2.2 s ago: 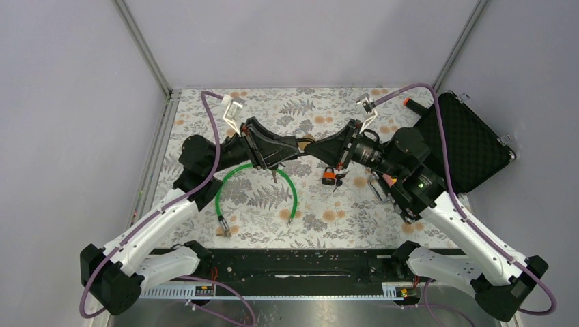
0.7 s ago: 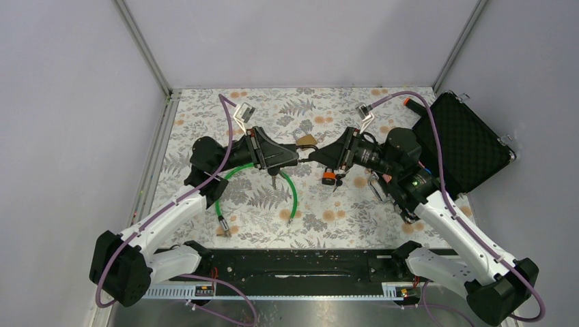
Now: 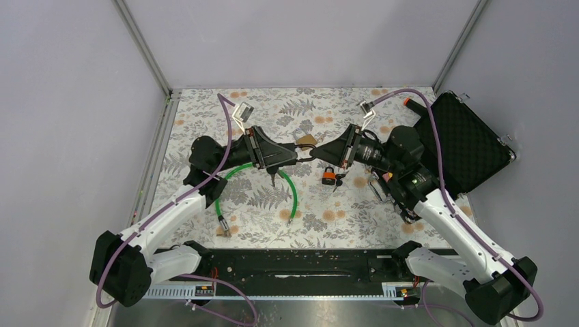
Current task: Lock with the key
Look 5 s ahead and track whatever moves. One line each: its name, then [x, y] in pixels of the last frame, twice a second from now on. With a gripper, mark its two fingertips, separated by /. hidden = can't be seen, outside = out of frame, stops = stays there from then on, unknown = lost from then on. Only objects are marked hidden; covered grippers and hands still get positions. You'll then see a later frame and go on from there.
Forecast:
black padlock: [291, 154] [289, 148] [286, 142] [284, 138] [286, 148] [291, 167] [296, 187] [296, 193] [299, 185] [297, 147] [291, 137]
black-headed keys: [272, 175] [271, 170] [270, 165] [270, 161] [273, 170] [281, 190] [289, 210] [290, 218] [292, 210] [295, 173] [295, 167]
robot's left gripper: [298, 154]/[298, 154] [298, 150]/[298, 150] [294, 145]/[294, 145] [293, 138]/[292, 139] [293, 148]/[293, 149] [290, 152]/[296, 161] [306, 182]/[305, 198] [307, 193]/[306, 203] [309, 186]/[309, 191] [303, 148]/[305, 152] [299, 132]/[300, 137]
robot's right gripper: [310, 152]/[310, 152] [303, 147]/[303, 147] [297, 142]/[297, 142] [292, 135]/[292, 135] [300, 146]/[300, 146] [312, 162]/[312, 162] [311, 180]/[311, 180] [309, 185]/[309, 185] [302, 184]/[311, 170] [301, 175]/[313, 160] [291, 166]/[297, 153]

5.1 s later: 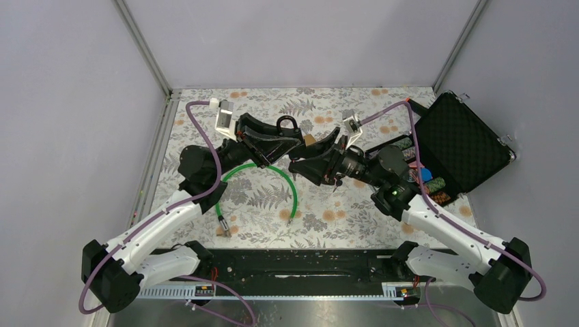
black padlock: [289, 134] [289, 134] [278, 129] [265, 128] [256, 129] [255, 132] [254, 135] stops
black-headed keys: [295, 165] [296, 167] [296, 178] [290, 168] [282, 151] [276, 150] [269, 149] stops
green cable lock: [256, 194] [256, 194] [256, 194] [256, 194] [256, 194] [256, 194] [256, 194] [256, 194] [256, 194] [257, 194] [268, 185]
small silver keys: [228, 234] [228, 234] [228, 234] [228, 234] [228, 234] [228, 234] [228, 234] [228, 234] [228, 234] [229, 234] [244, 228]
robot's left gripper: [298, 132]/[299, 137] [298, 132]/[300, 138] [293, 136]/[294, 140] [270, 119]/[272, 123] [254, 135]/[259, 133] [256, 138]/[261, 136] [252, 135]/[263, 128] [232, 134]/[249, 123] [216, 136]/[237, 125] [214, 140]/[236, 129] [217, 141]/[238, 131]
robot's right gripper: [290, 164]/[295, 151] [287, 157]/[289, 151] [286, 163]/[286, 163] [289, 183]/[289, 183] [275, 133]/[275, 133] [265, 139]/[265, 139] [265, 136]/[269, 137] [277, 152]/[291, 154] [281, 182]/[294, 175] [291, 179]/[293, 178] [299, 172]/[299, 172]

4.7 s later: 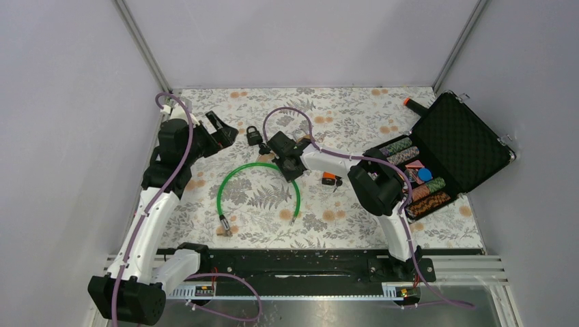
green cable lock: [258, 193] [275, 178] [284, 175] [290, 173] [293, 164] [296, 156] [296, 158] [294, 158] [301, 147] [306, 139] [308, 140]
small silver keys: [229, 234] [255, 224] [269, 220] [287, 217] [306, 209] [302, 207] [296, 212] [281, 201] [272, 180] [274, 169] [277, 170]
robot's left gripper: [214, 140]/[236, 130] [223, 140]/[244, 132] [247, 148]/[266, 146] [259, 150]/[270, 152] [267, 149]/[268, 150] [263, 127]/[265, 129] [265, 133]/[266, 135] [261, 130]/[271, 141] [257, 134]/[273, 144] [261, 132]/[270, 138] [264, 131]/[271, 134]
robot's right gripper: [293, 179]/[293, 179] [305, 159]/[305, 159] [315, 151]/[315, 151] [317, 155]/[317, 155] [320, 151]/[320, 151] [312, 143]/[332, 130] [305, 132]/[326, 113] [304, 132]/[306, 129] [325, 119]/[328, 117] [333, 114]/[335, 113] [332, 116]/[335, 114]

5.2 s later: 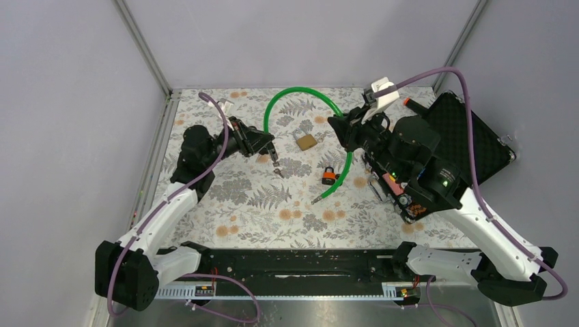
green cable lock: [308, 140] [301, 135] [281, 116] [269, 108] [267, 108] [271, 105] [272, 102] [266, 103] [261, 106] [249, 111] [238, 118]
small silver keys: [278, 171] [274, 165] [265, 150] [252, 141] [254, 144] [263, 148] [274, 157] [280, 160] [280, 162] [279, 163] hidden
robot's left gripper: [271, 134]/[273, 135] [268, 130]/[269, 131] [244, 112]/[246, 112] [232, 107]/[233, 107] [229, 106]/[230, 106] [234, 109]/[236, 109] [258, 124]/[258, 123] [261, 127]/[262, 126] [262, 129]/[262, 128] [262, 131]/[262, 129] [262, 137]/[262, 135]
robot's right gripper: [330, 117]/[333, 115] [327, 120]/[331, 119] [316, 141]/[342, 130] [306, 162]/[327, 155] [289, 145]/[298, 142] [290, 140]/[292, 139] [291, 128]/[294, 127] [281, 132]/[283, 130] [279, 129]/[281, 127] [267, 134]/[270, 131] [261, 141]/[264, 138]

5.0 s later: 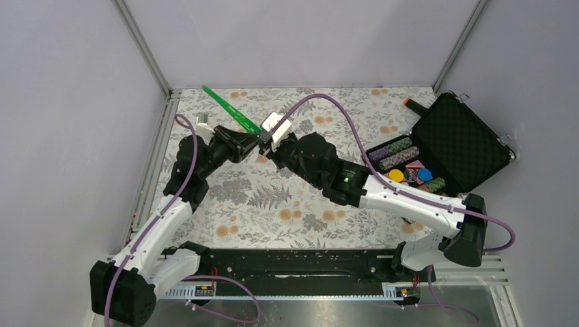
green cable lock: [238, 118] [238, 118] [243, 117] [250, 113] [250, 113] [249, 113] [248, 114] [247, 115] [246, 117] [244, 121] [245, 141]
robot's left gripper: [262, 137]/[262, 135] [262, 136]/[262, 135] [264, 138]/[264, 137] [266, 137]/[267, 135] [266, 136]/[266, 135] [266, 136]/[266, 135] [264, 136]/[265, 134] [262, 138]/[262, 136] [261, 142]/[261, 140] [251, 142]/[251, 140] [250, 185]/[251, 183]
robot's right gripper: [261, 140]/[264, 138] [261, 142]/[264, 139] [264, 145]/[267, 141] [266, 164]/[287, 144] [291, 164]/[300, 160] [280, 166]/[285, 164] [281, 164]/[281, 164] [282, 160]/[282, 160] [285, 161]/[285, 161] [294, 168]/[294, 168] [288, 176]/[288, 176]

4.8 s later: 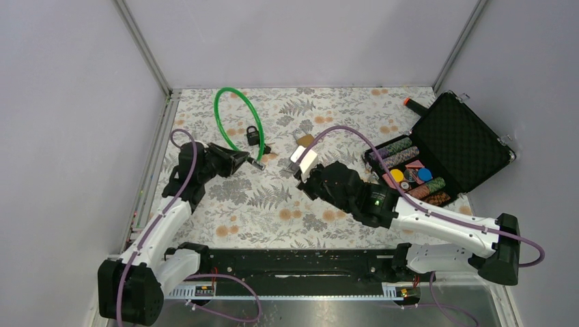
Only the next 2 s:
green cable lock: [240, 126] [254, 165] [263, 191] stops
robot's left gripper: [247, 156]/[248, 154] [250, 213]/[251, 211] [243, 212]/[254, 199] [229, 206]/[245, 188] [190, 179]/[212, 164]
robot's right gripper: [295, 174]/[295, 174] [270, 187]/[270, 187] [268, 209]/[268, 209] [277, 188]/[296, 181] [393, 149]/[423, 153]

